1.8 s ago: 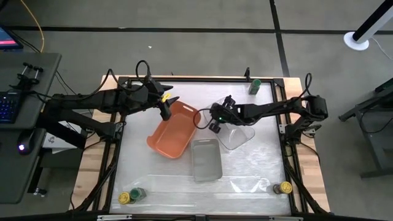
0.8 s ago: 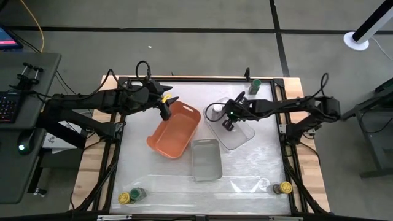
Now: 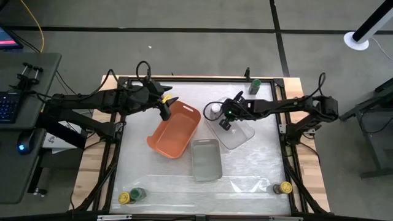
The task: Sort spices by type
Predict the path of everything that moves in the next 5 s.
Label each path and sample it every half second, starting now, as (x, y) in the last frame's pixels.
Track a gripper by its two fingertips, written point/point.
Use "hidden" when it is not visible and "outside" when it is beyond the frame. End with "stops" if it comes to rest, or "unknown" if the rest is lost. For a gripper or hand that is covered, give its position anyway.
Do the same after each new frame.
yellow-capped spice jar: hidden (158, 95) (158, 95) (158, 95) (158, 95) (158, 95) (158, 95) (159, 96) (160, 91) (171, 108) (176, 120)
robot's left gripper: (173, 88)/(178, 97) (175, 107)/(178, 116) (168, 89)/(174, 92) (166, 86)/(172, 89) (152, 86)/(160, 87) (152, 85)/(162, 87) (153, 89)/(163, 92) (153, 91)/(164, 94) (157, 86)/(163, 88) (170, 103)/(173, 109) (178, 117)/(178, 124)
robot's right gripper: (224, 113)/(224, 113) (237, 110)/(237, 110) (236, 110)/(236, 110) (247, 99)/(247, 99) (239, 105)/(239, 105) (238, 106)/(238, 106) (238, 106)/(238, 106) (238, 106)/(238, 106) (238, 106)/(238, 106) (238, 106)/(238, 106) (239, 103)/(239, 103)

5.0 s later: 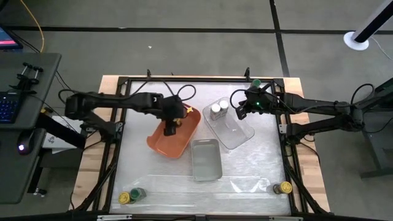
robot's left gripper: (178, 117)/(178, 124) (179, 112)/(178, 121) (178, 110)/(178, 120) (176, 103)/(176, 113) (173, 108)/(175, 117) (143, 151)/(144, 162) (121, 180)/(121, 192) (119, 186)/(117, 198) (121, 187)/(120, 203) (117, 191)/(122, 205) (123, 188)/(125, 205)
robot's right gripper: (239, 103)/(239, 103) (239, 103)/(239, 103) (239, 103)/(239, 103) (239, 103)/(239, 103) (238, 104)/(238, 104) (238, 105)/(238, 105) (226, 111)/(226, 111) (221, 126)/(221, 126) (219, 135)/(219, 135) stops

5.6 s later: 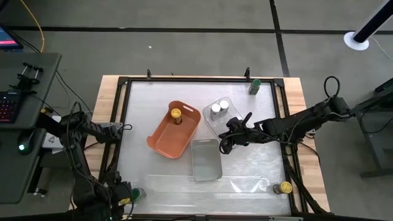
yellow-capped spice jar: (127, 198) hidden hidden hidden (134, 182) (155, 147) hidden hidden hidden (184, 118) (184, 118)
robot's left gripper: (123, 187)/(125, 204) (125, 191)/(125, 208) (126, 190)/(127, 208) (127, 193)/(128, 204) (118, 191)/(117, 201) (165, 117)/(168, 125) (185, 115)/(185, 123) (184, 114)/(184, 122) (184, 111)/(184, 122) (187, 103)/(187, 116) (184, 112)/(187, 123)
robot's right gripper: (219, 136)/(219, 136) (219, 136)/(219, 136) (219, 136)/(219, 136) (219, 136)/(219, 136) (219, 136)/(219, 136) (218, 135)/(218, 135) (216, 141)/(216, 141) (215, 141)/(215, 141) (215, 141)/(215, 141) (215, 138)/(215, 138) (221, 149)/(221, 149)

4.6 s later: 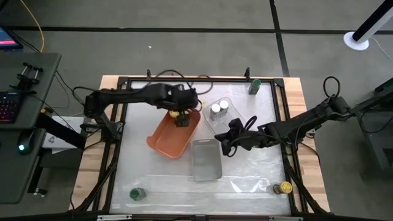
yellow-capped spice jar: (282, 188) (282, 188) (282, 188) (282, 188) hidden hidden hidden (230, 187) (230, 187) (225, 189) (220, 190)
robot's left gripper: (186, 101)/(188, 113) (182, 116)/(185, 125) (174, 137)/(174, 137) (179, 151)/(179, 151) (177, 149)/(177, 149) (176, 149)/(176, 149) (176, 149)/(176, 149) (176, 148)/(176, 148) (176, 149)/(176, 149) (179, 162)/(179, 162) (186, 171)/(186, 171)
robot's right gripper: (215, 137)/(215, 136) (225, 158)/(225, 158) (266, 182)/(266, 182) (293, 189)/(293, 189) (290, 190)/(290, 190) (282, 192)/(282, 192) (259, 193)/(259, 193) (233, 187)/(233, 187) (237, 179)/(237, 179) (240, 179)/(240, 179) (233, 187)/(233, 187)

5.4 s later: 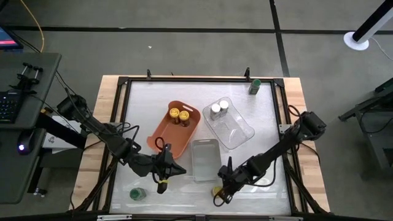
yellow-capped spice jar: (217, 192) (203, 191) (191, 184) (190, 185) (190, 185) (190, 185) (190, 185) (190, 185) hidden hidden (187, 143)
robot's left gripper: (186, 172)/(186, 172) (185, 176)/(185, 176) (184, 176)/(184, 178) (188, 170)/(184, 183) (196, 180)/(190, 194) (195, 179)/(188, 192) (195, 177)/(189, 190) (194, 179)/(188, 192) (194, 179)/(188, 191) (194, 181)/(190, 190) (179, 113)/(182, 122)
robot's right gripper: (223, 192)/(223, 192) (207, 195)/(207, 195) (198, 192)/(198, 192) (230, 190)/(230, 190) (248, 201)/(248, 201) (242, 202)/(242, 202) (241, 202)/(241, 202) (241, 201)/(241, 201) (240, 200)/(240, 200) (240, 200)/(240, 200) (238, 198)/(238, 198)

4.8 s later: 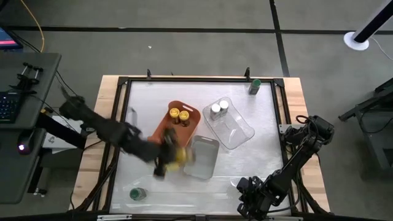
yellow-capped spice jar: (185, 156) (190, 124) stops
robot's left gripper: (187, 150)/(185, 161) (188, 112)/(190, 119) (190, 114)/(193, 121) (191, 112)/(195, 122) (187, 106)/(192, 116) (167, 127)/(167, 128) (172, 122)/(172, 122) (174, 116)/(174, 116) (169, 123)/(169, 123) (170, 125)/(170, 125) (170, 122)/(170, 122)
robot's right gripper: (240, 199)/(240, 199) (235, 195)/(235, 195) (231, 191)/(231, 191) (230, 191)/(230, 191) (230, 191)/(230, 191) (228, 189)/(228, 189) (224, 186)/(224, 186) stops

